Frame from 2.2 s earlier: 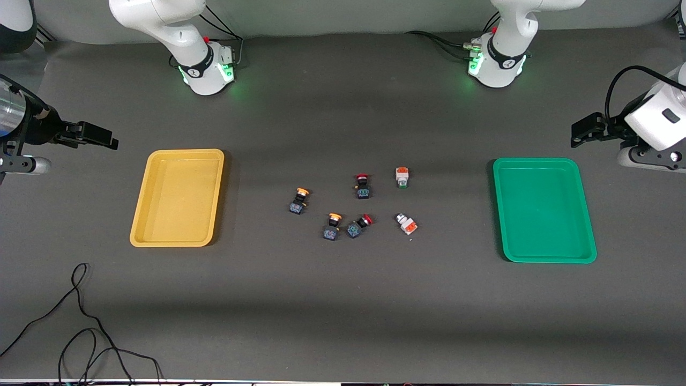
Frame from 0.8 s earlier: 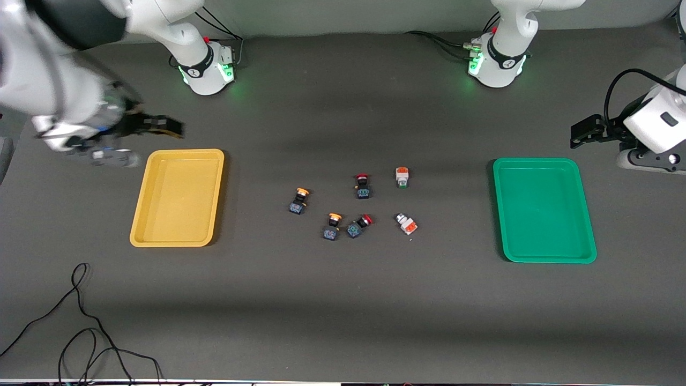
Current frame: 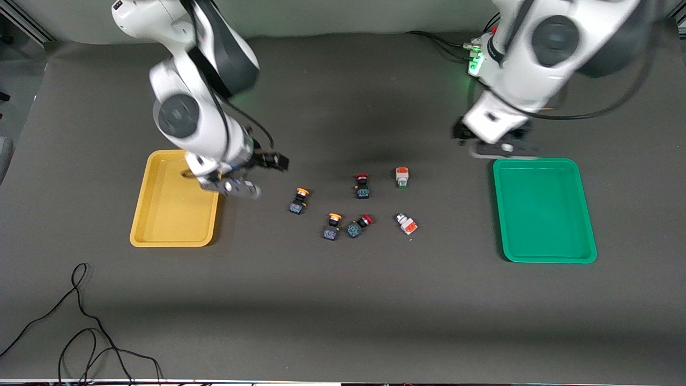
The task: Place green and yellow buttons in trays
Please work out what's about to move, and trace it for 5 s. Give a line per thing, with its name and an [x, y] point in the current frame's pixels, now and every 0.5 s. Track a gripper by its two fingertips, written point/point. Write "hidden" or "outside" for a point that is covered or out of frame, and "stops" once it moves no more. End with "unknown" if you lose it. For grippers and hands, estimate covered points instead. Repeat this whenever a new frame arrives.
black button with yellow cap: [299, 200] [299, 200] [301, 199] [298, 198] [297, 198] [269, 196] [217, 195] [168, 195] [158, 198] [167, 200] [169, 199]
white and orange button with green cap: [402, 177] [402, 177] [402, 177] [402, 177] hidden hidden [509, 188] [535, 199] [538, 212] [525, 216] hidden
robot's left gripper: [464, 142]/[502, 143] [406, 132]/[441, 132] [394, 154]/[425, 154] [391, 167]/[419, 166] [392, 170]/[410, 169] [399, 178]/[410, 177] [448, 183]/[462, 179] [549, 189]/[563, 187] [520, 207]/[532, 206] [521, 208]/[539, 208] [555, 205]/[590, 203]
robot's right gripper: [248, 163]/[281, 167] [277, 200]/[305, 206] [291, 204]/[316, 210] [286, 202]/[309, 208] [292, 202]/[301, 204] [269, 199]/[278, 201] [235, 195]/[243, 196] [169, 194]/[176, 194] [160, 199]/[166, 198] [165, 205]/[177, 202] [164, 208]/[186, 204]

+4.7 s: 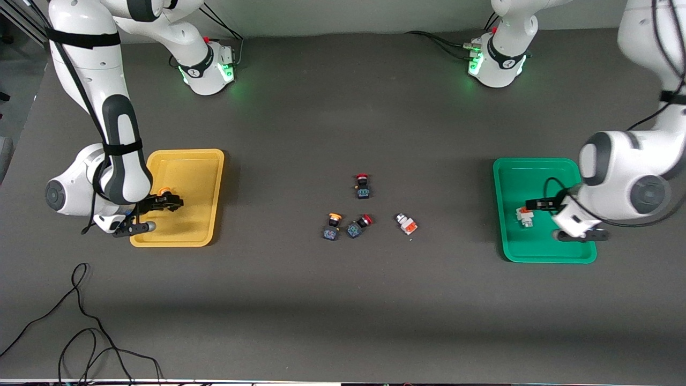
black button with yellow cap: [332, 226] [332, 226] [332, 226] [331, 226] [327, 227] [318, 226] [252, 209] [193, 188] [186, 183] stops
white and orange button with green cap: [406, 224] [406, 224] [406, 224] [406, 224] [406, 224] [406, 224] [408, 227] [411, 231] [474, 213] [527, 197] [538, 199]
robot's left gripper: [530, 206]/[557, 205] [557, 207]/[592, 204] [494, 213]/[526, 202] [436, 218]/[463, 201] [397, 211]/[423, 195] [395, 223]/[419, 208] [400, 230]/[419, 217] [407, 234]/[417, 228] [442, 218]/[455, 212] [547, 198]/[562, 196] [570, 201]/[584, 201]
robot's right gripper: [163, 207]/[181, 203] [176, 211]/[199, 208] [265, 202]/[293, 205] [314, 208]/[340, 215] [317, 218]/[341, 226] [319, 228]/[329, 233] [267, 226]/[279, 230] [191, 183]/[204, 185] [160, 176]/[171, 177] [186, 183]/[197, 183] [178, 183]/[201, 185]

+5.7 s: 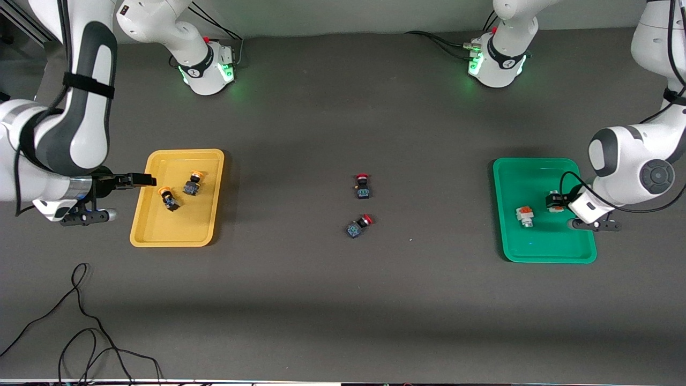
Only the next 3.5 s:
robot's left gripper: [550, 205]/[568, 206] [581, 198]/[615, 199] [618, 169]/[659, 170] [607, 151]/[651, 156] [580, 141]/[625, 145] [571, 138]/[616, 142] stops
robot's right gripper: [125, 185]/[154, 182] [114, 186]/[147, 179] [102, 166]/[138, 159] [73, 150]/[112, 143] [87, 137]/[123, 135] [70, 136]/[105, 137] [60, 134]/[96, 135] [66, 134]/[102, 133]

